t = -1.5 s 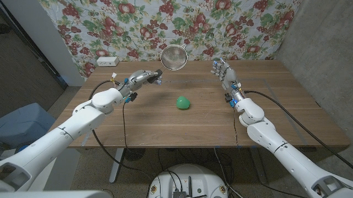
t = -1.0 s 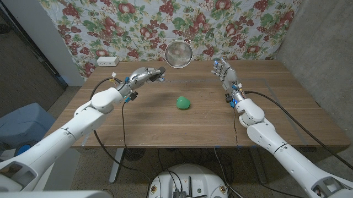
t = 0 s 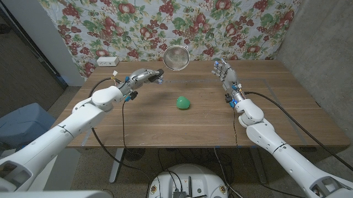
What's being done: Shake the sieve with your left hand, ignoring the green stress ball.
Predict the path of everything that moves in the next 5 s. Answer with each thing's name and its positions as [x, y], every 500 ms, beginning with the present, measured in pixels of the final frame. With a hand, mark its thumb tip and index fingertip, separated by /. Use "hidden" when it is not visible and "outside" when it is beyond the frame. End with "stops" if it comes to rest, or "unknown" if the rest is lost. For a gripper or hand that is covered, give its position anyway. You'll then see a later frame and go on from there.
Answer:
metal sieve with black handle: [173, 62] [170, 68] [168, 74] [169, 73] [172, 68] [175, 61] [177, 59] [178, 57] [175, 60] [170, 67] [168, 72]
left robot hand: [159, 73]/[162, 77] [157, 77]/[160, 81] [154, 80]/[159, 85] [155, 80]/[159, 84] [158, 76]/[161, 81] [161, 73]/[164, 76] [162, 71]/[165, 75] [163, 69]/[166, 74] [161, 71]/[164, 75] [157, 75]/[161, 80] [156, 78]/[160, 83]

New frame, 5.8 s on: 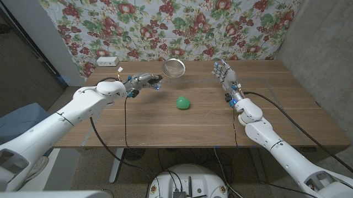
metal sieve with black handle: [170, 71] [173, 63] [177, 58] [179, 53] [178, 55] [174, 62] [171, 68] [170, 72] [173, 68] [177, 60] [180, 56]
left robot hand: [157, 77]/[160, 82] [160, 72]/[163, 76] [162, 69]/[165, 73] [164, 66]/[166, 70] [163, 66]/[166, 71] [161, 71]/[164, 76] [158, 75]/[161, 80] [157, 77]/[160, 82] [160, 75]/[162, 80] [163, 70]/[165, 75] [165, 67]/[168, 72]

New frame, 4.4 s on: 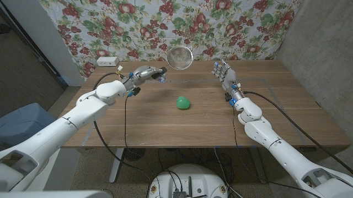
metal sieve with black handle: [176, 61] [179, 57] [181, 54] [179, 57] [174, 67] [172, 71] [173, 70] [177, 61] [181, 54] [181, 53] [176, 57]

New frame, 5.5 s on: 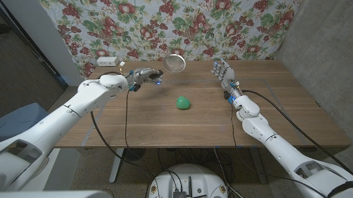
metal sieve with black handle: [170, 66] [170, 69] [171, 68] [175, 62] [180, 53] [180, 51] [176, 54] [171, 64] [170, 69] [171, 67] [175, 59]
left robot hand: [158, 73]/[162, 78] [158, 75]/[161, 80] [159, 74]/[162, 79] [161, 71]/[164, 75] [164, 64]/[167, 69] [164, 63]/[167, 68] [162, 65]/[165, 69] [159, 71]/[161, 76] [157, 74]/[161, 79] [158, 73]/[162, 78] [161, 68]/[164, 72]

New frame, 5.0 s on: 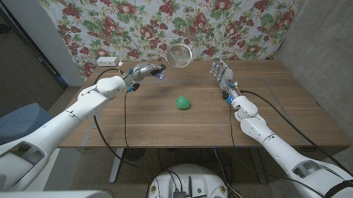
metal sieve with black handle: [175, 58] [180, 52] [180, 51] [176, 55] [171, 63] [170, 67] [169, 67] [168, 69] [167, 71] [168, 73] [167, 75]
left robot hand: [161, 68]/[164, 72] [164, 64]/[167, 68] [164, 63]/[167, 67] [162, 65]/[165, 70] [159, 70]/[162, 75] [158, 73]/[160, 78] [157, 73]/[160, 79] [156, 74]/[159, 80] [155, 76]/[158, 81] [156, 79]/[159, 84] [156, 81]/[159, 86]

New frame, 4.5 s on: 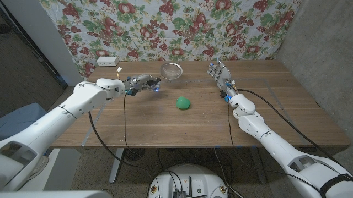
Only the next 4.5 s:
metal sieve with black handle: [168, 73] [167, 75] [167, 78] [167, 80] [166, 80] [165, 81] [166, 84] [160, 84] [160, 84] [163, 84]
left robot hand: [156, 79]/[159, 84] [156, 81]/[159, 86] [156, 83]/[159, 87] [156, 84]/[159, 89] [156, 84]/[159, 89] [156, 85]/[158, 90] [157, 84]/[155, 88] [157, 82]/[150, 82] [155, 73]/[147, 66] [151, 65]/[146, 61]

